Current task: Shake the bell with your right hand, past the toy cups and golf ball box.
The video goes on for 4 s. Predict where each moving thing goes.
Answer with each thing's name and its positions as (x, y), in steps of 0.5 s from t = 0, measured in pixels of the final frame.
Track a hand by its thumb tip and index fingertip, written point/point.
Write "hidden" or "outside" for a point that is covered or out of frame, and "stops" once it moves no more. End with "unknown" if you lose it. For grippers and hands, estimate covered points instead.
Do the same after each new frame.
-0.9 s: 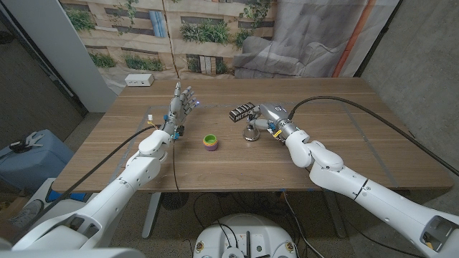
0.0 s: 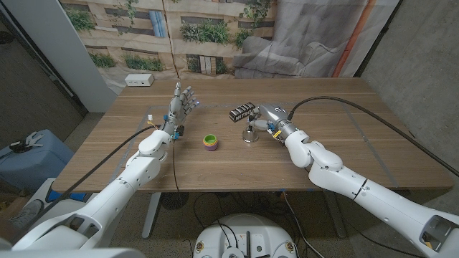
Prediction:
right hand: (249, 123)/(250, 116) (248, 124)/(249, 115) (248, 125)/(248, 115) (247, 125)/(249, 114) (249, 123)/(251, 112) (251, 120)/(253, 110) (251, 113)/(256, 105) (258, 102)/(265, 98) (269, 95)/(275, 95)

